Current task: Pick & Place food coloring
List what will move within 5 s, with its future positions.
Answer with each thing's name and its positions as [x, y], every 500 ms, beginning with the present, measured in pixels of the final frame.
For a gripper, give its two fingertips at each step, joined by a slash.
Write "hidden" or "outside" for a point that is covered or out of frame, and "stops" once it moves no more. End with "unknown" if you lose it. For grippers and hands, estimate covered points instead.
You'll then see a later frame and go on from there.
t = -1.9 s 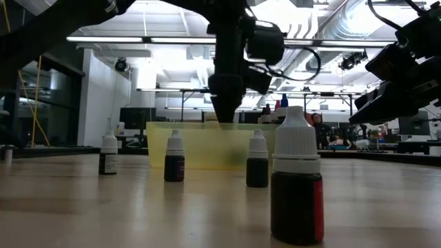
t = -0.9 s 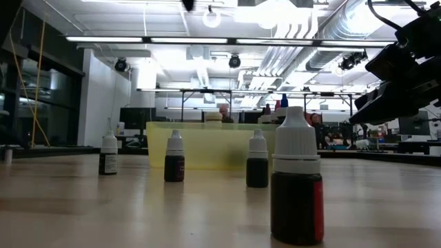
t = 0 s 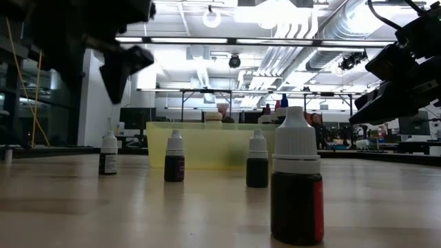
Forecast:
small dropper bottle with black-and-white label: [108, 153] [108, 153] [108, 153] [108, 153] [109, 153] [112, 153] [112, 101] [105, 17] [158, 8] [224, 30] [247, 94]
left gripper: [74, 90]/[116, 104] [79, 128]/[118, 136] [88, 140]/[124, 144] [97, 152]/[129, 151] [104, 148]/[125, 149] [108, 148]/[124, 147] [109, 92]/[125, 96] outside outside [220, 21]/[225, 23] [247, 88]/[250, 88]

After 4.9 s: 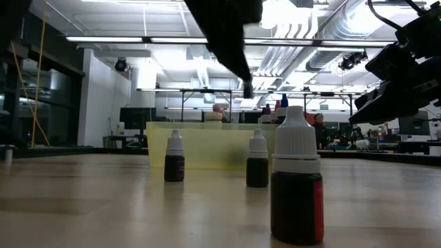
small dropper bottle with black-and-white label: [247, 87] [246, 124] hidden hidden hidden hidden hidden hidden hidden hidden hidden
left gripper: [247, 80]/[250, 80] [247, 121]/[251, 120] [250, 128]/[254, 127] [252, 132]/[255, 130] [251, 133]/[255, 130] [252, 121]/[256, 119] [249, 104]/[253, 101] [242, 87]/[246, 84] [236, 70]/[240, 66] [252, 98]/[253, 92] [262, 138]/[267, 133]

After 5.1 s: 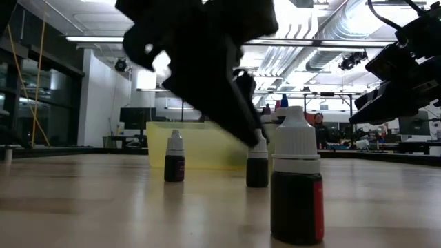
left gripper: [254, 147]/[267, 143] [252, 162]/[263, 152] [253, 158]/[263, 152] [253, 154]/[263, 148] [254, 149]/[264, 144] [254, 145]/[264, 141] [252, 146]/[261, 141] [252, 147]/[262, 142] [260, 145]/[268, 142] [256, 161]/[264, 154] [260, 156]/[269, 153]

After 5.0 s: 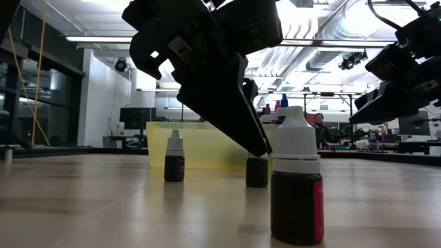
small dark dropper bottle with white cap: [257, 158] [258, 158] [242, 114] [180, 3] [103, 6] [179, 54] [197, 107] hidden hidden hidden hidden
left gripper: [260, 156]/[269, 153] [262, 155]/[269, 153] [245, 107]/[251, 107] outside outside [176, 48]/[183, 49] [196, 103]/[201, 103] [214, 129]/[217, 127] [220, 136]/[223, 134] [225, 138]/[227, 136] [224, 139]/[228, 136]

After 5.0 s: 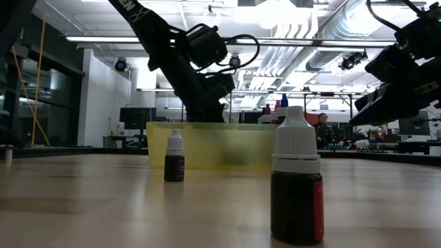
left gripper: [224, 139]/[228, 136] [201, 113]/[203, 110] [178, 88]/[177, 84] [156, 62]/[152, 59] [123, 7]/[141, 36] [114, 0]/[165, 17] outside [220, 30]/[278, 44] [215, 71]/[300, 98] [237, 125]/[328, 125] [265, 167]/[330, 153]

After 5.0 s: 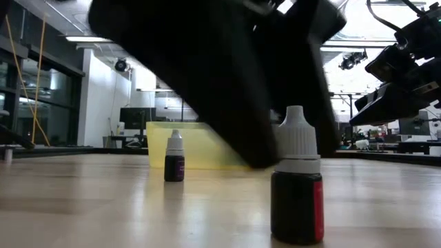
small dropper bottle with red label: [297, 176] [297, 176] [291, 107] [274, 42] [218, 5] [186, 22] [181, 48] [188, 76] [194, 103] hidden hidden
left gripper: [265, 167]/[330, 153] [289, 165]/[326, 152] [286, 91]/[313, 88] [283, 32]/[303, 37] outside [185, 12]/[194, 16] [180, 42]/[186, 43] [187, 71]/[192, 71] [194, 100]/[197, 99] [205, 130]/[209, 128] [211, 143]/[214, 140]

